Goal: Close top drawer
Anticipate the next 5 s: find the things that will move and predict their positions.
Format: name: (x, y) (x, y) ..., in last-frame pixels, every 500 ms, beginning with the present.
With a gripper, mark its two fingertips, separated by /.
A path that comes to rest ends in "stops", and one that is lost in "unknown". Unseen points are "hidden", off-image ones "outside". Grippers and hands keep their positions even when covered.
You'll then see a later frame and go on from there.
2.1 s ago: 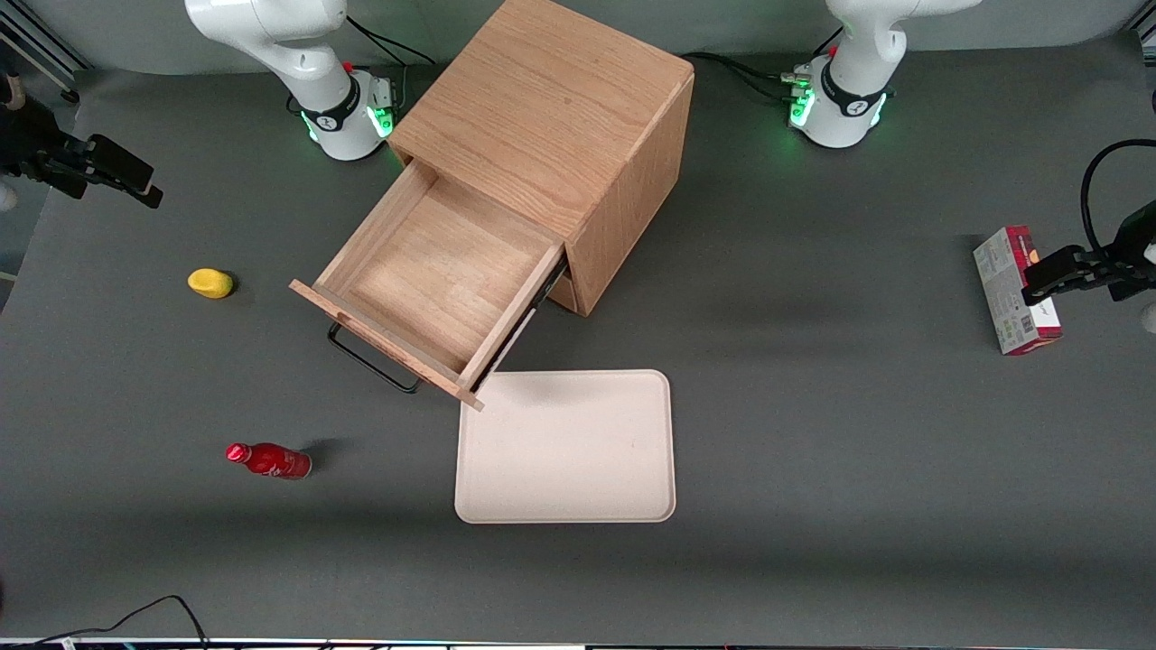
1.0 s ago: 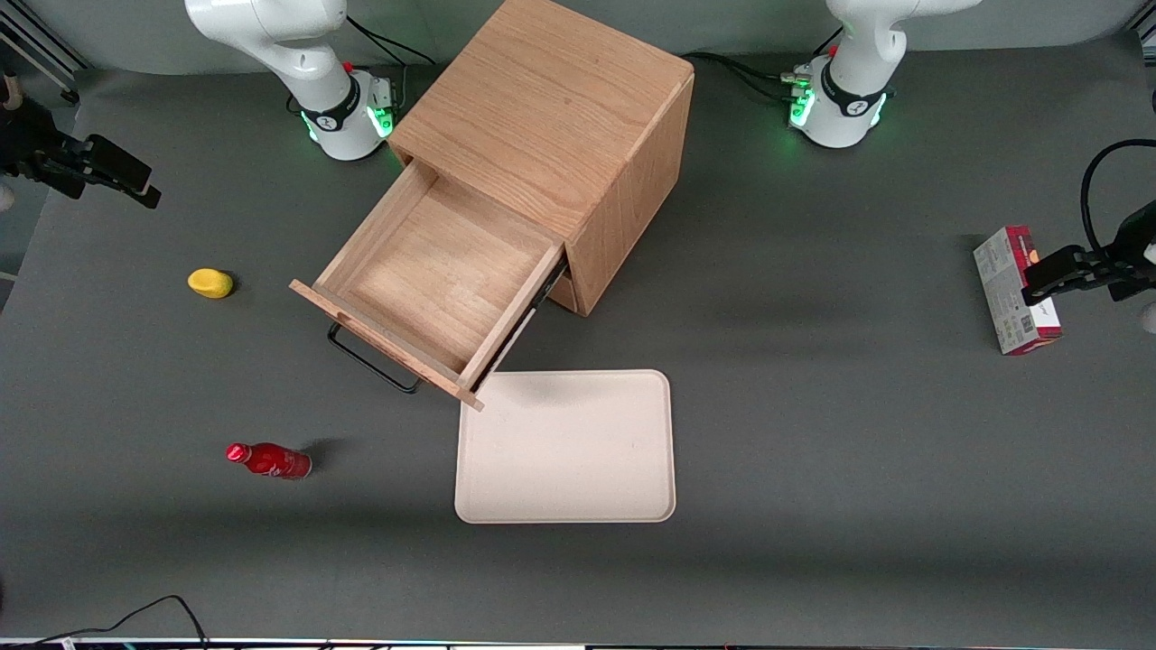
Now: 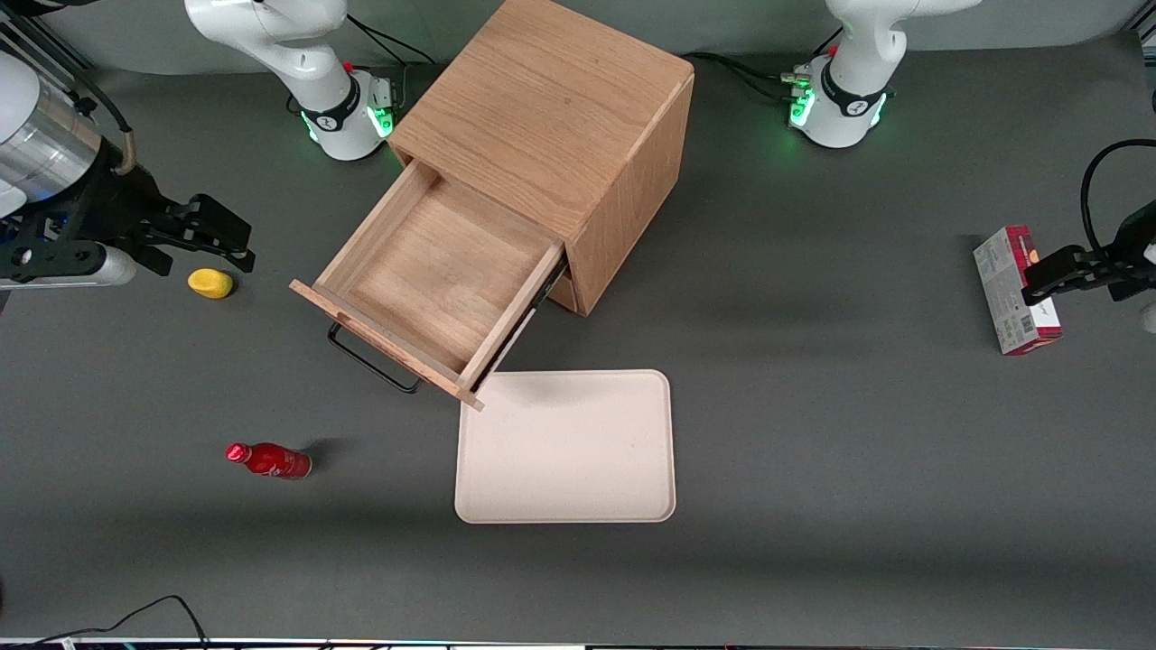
left gripper: (249, 269)/(251, 256) (254, 242)/(254, 228) (256, 215)/(247, 190) (233, 218)/(218, 191) (267, 258)/(254, 236) (302, 297)/(289, 281) (333, 326)/(320, 314) (358, 338)/(345, 327) (370, 349)/(354, 338) (380, 351)/(364, 340) (391, 336)/(375, 325)

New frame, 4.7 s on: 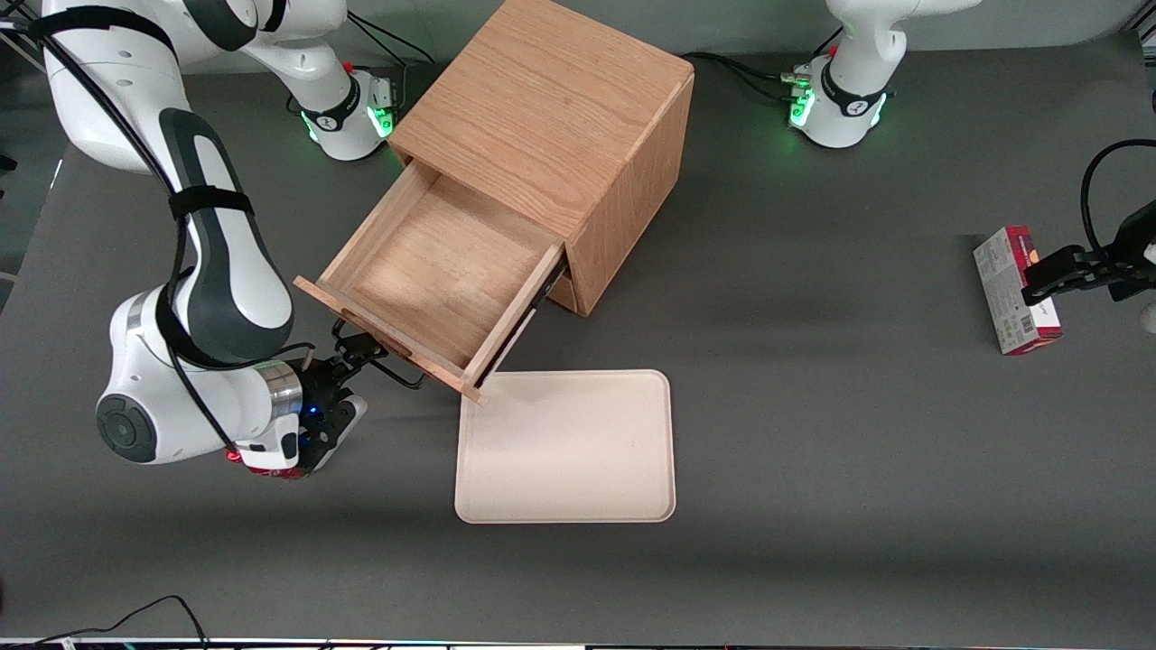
wooden top drawer: (443, 271) (453, 255) (474, 231) (487, 213) (500, 195) (512, 179) (520, 168) (522, 164) stops
left gripper: (383, 350)/(367, 339) (395, 329)/(379, 318) (412, 298)/(396, 287) (425, 275)/(409, 264) (437, 252)/(422, 241) (453, 231)/(438, 220) (466, 216)/(451, 205) (468, 213)/(453, 200) (472, 221)/(458, 208) (479, 224)/(467, 212) (487, 214)/(476, 203)

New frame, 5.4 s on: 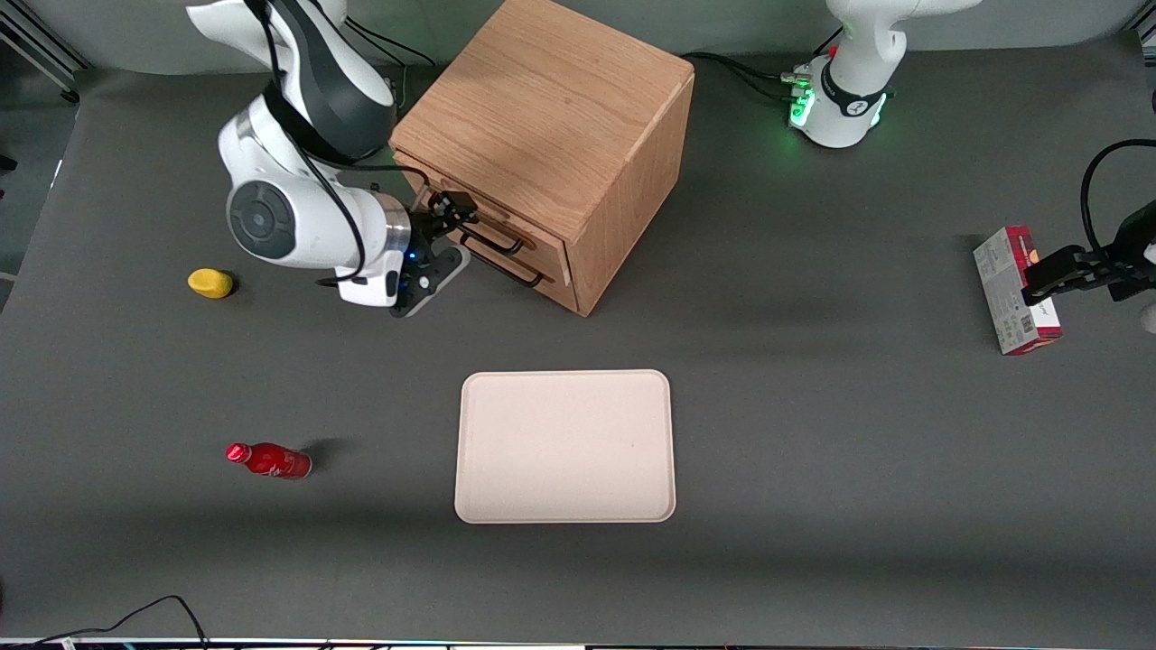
left gripper: (475, 211)/(462, 199) (371, 211)/(362, 199) (221, 194)/(223, 182) (195, 195)/(197, 184) (183, 198)/(185, 187) (185, 201)/(187, 190) (189, 204)/(191, 193) stops

